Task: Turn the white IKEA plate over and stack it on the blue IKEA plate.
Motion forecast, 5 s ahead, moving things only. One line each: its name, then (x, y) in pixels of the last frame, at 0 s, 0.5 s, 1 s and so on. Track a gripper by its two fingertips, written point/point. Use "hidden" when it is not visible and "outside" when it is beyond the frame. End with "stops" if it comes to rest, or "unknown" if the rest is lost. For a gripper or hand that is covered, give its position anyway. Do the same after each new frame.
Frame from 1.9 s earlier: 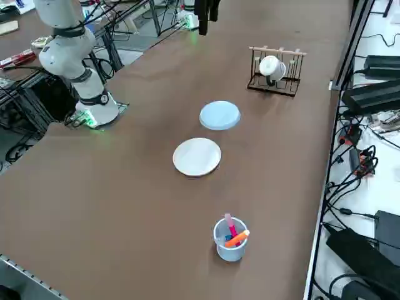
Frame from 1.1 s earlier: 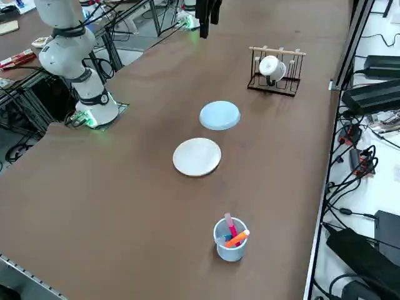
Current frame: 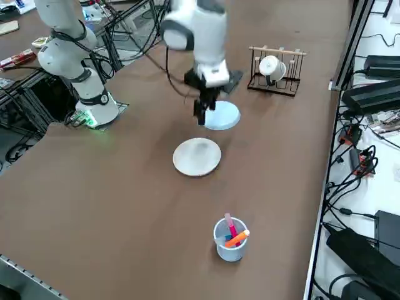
white plate: (197, 157) (197, 157) (197, 157) (197, 157) (192, 157) (194, 145) (202, 123) (210, 100) (220, 71) (231, 57) (238, 53)
gripper: (201, 125)/(212, 111) (190, 140)/(201, 126) (188, 144)/(197, 131) (192, 146)/(199, 137) (196, 143)/(198, 141) (203, 135)/(203, 134) (209, 108)/(210, 108) (214, 77)/(214, 77) (221, 45)/(221, 44) (227, 29)/(226, 29) (229, 34)/(229, 33)

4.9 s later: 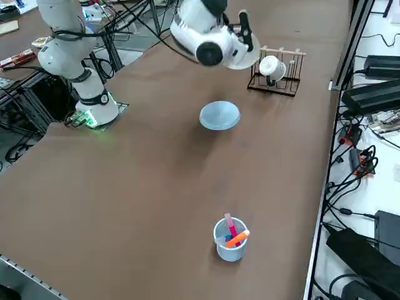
white plate: (239, 50) (233, 64) (227, 76) (223, 83) (220, 90) (217, 96) (216, 103) (218, 110) (219, 116) (219, 120) (218, 120)
gripper: (230, 29)/(230, 29) (222, 50)/(222, 49) (216, 65)/(215, 64) (211, 73)/(210, 73) (208, 78)/(208, 78) (204, 90)/(203, 89) (199, 103)/(197, 100) (205, 111)/(195, 98) (203, 126)/(189, 108) (205, 128)/(191, 108) (215, 119)/(210, 96)

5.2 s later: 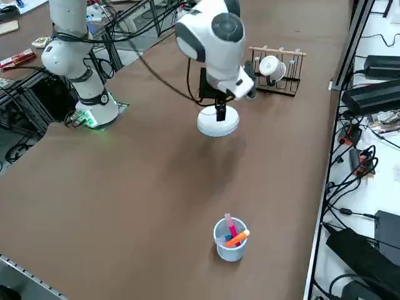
gripper: (219, 120)/(219, 98) (218, 125)/(221, 108) (212, 134)/(217, 118) (210, 136)/(215, 121) (208, 142)/(213, 127) (207, 143)/(213, 128) (209, 142)/(214, 127) (214, 126)/(220, 111) (211, 94)/(219, 75) (214, 82)/(221, 63) (219, 67)/(227, 50)

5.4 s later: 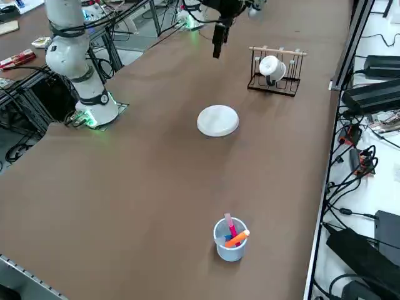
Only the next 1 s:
gripper: (216, 56)/(224, 42) (202, 32)/(213, 19) (195, 37)/(207, 23)

